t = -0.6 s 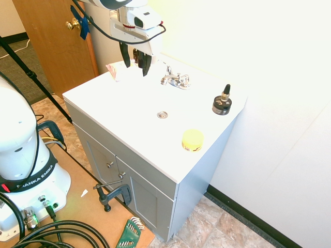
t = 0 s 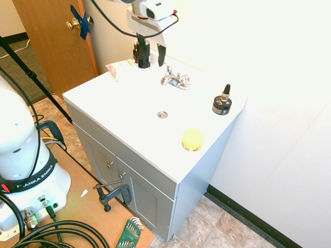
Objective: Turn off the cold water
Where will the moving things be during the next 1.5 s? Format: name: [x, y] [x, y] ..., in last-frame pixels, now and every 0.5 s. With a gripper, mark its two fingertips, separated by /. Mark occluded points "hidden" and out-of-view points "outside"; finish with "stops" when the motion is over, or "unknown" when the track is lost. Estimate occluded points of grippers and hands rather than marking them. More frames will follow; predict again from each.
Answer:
gripper: [162, 63]/[149, 55] [184, 73]/[172, 66] [187, 87]/[176, 81] [200, 91]/[189, 84]

